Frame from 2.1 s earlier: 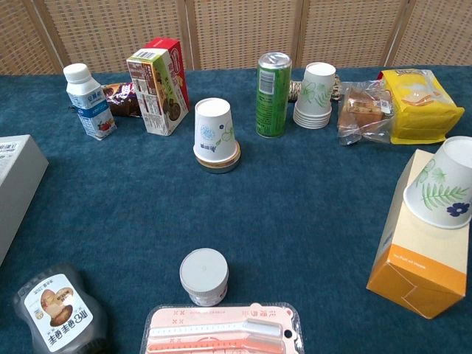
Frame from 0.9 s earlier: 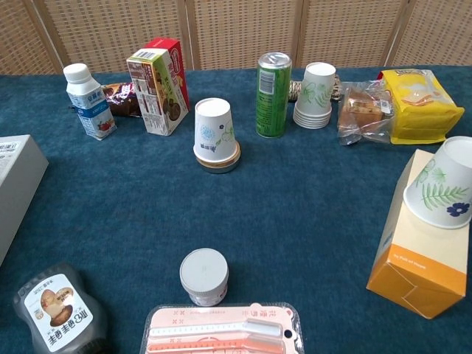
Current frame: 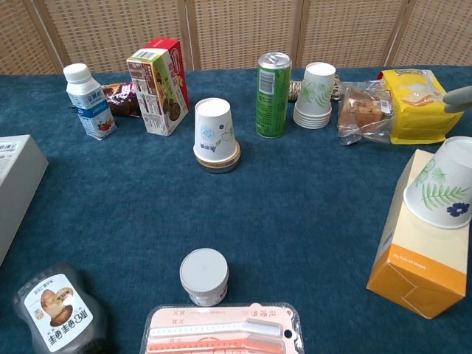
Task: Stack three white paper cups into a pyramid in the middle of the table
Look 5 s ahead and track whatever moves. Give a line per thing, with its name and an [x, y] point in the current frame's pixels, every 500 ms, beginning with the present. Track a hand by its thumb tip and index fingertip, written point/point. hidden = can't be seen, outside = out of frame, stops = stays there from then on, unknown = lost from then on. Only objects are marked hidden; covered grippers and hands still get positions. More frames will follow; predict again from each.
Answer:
white paper cup with fern and blue flowers: [445, 183] [443, 180] [428, 176] [375, 167] [304, 174] [276, 182] [280, 181] [263, 187] [272, 185] [269, 200] [269, 200]
right robot hand: [471, 173]/[444, 100] [471, 179]/[439, 133] [457, 175]/[422, 129] [398, 168]/[363, 120] [318, 174]/[285, 131] [283, 182]/[255, 142] [285, 181]/[262, 145] [267, 188]/[245, 149] [277, 189]/[255, 148] [282, 187]/[251, 116] [322, 143]/[294, 66]

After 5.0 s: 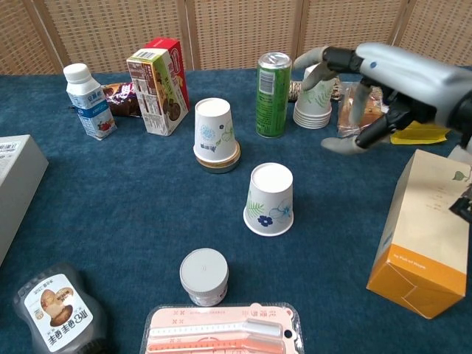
white paper cup with green fern: hidden hidden hidden hidden hidden hidden hidden hidden hidden [25, 147] [87, 160]
left robot hand: outside outside outside outside outside outside outside outside outside [21, 149]/[37, 108] [83, 167]/[116, 127]
right robot hand: [322, 143]/[294, 66] [407, 97]/[392, 10] outside outside outside outside outside outside outside outside outside

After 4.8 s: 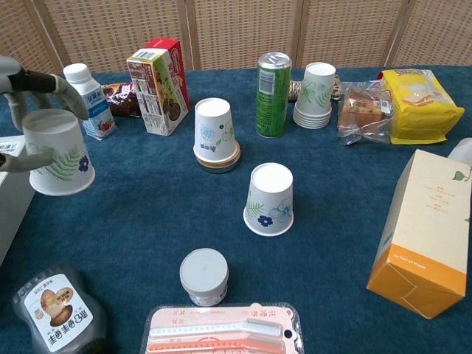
white paper cup with green fern: [58, 153] [130, 172] [171, 178] [196, 185] [213, 184] [213, 193] stops
left robot hand: [52, 158]/[86, 118] [130, 180]/[161, 140] [178, 187]/[203, 145] [206, 194]/[227, 153] [224, 195]/[243, 154] [221, 204]/[250, 145] [172, 190]/[208, 117] [165, 171]/[202, 91] [166, 147]/[199, 71] [178, 146]/[214, 77] [188, 145]/[221, 79]

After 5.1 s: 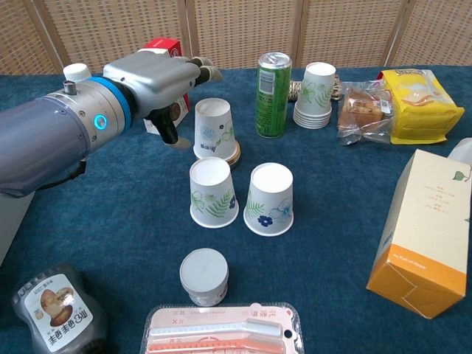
left robot hand: [190, 144]/[221, 79] [200, 144]/[222, 94] [206, 144]/[226, 99] [205, 145]/[226, 101] [203, 142]/[223, 96] [201, 142]/[222, 91] [205, 142]/[223, 96] [201, 136]/[214, 101] [198, 133]/[212, 100] [204, 135]/[219, 99] [204, 135]/[217, 102]

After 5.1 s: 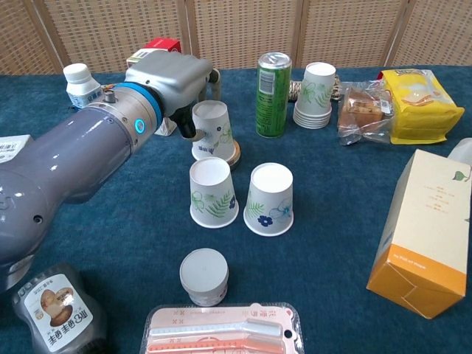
white paper cup with flowers and lettering: [212, 132] [209, 123] [200, 92] [217, 101] [240, 119] [240, 135] [240, 142] [242, 143] [243, 145] [249, 148] [249, 148]
left robot hand: [204, 134]/[217, 103] [201, 124]/[212, 91] [184, 92]/[199, 54] [199, 100]/[217, 60] [222, 118]/[242, 75] [223, 133]/[247, 90] [225, 141]/[248, 98] [227, 141]/[251, 99] [227, 144]/[254, 103] [232, 145]/[260, 100] [218, 138]/[259, 64]

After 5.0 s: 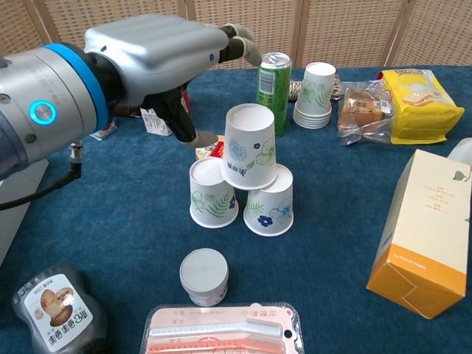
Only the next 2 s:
left robot hand: [218, 138]/[259, 64] [122, 90]/[179, 2] [44, 70]/[85, 0] outside outside

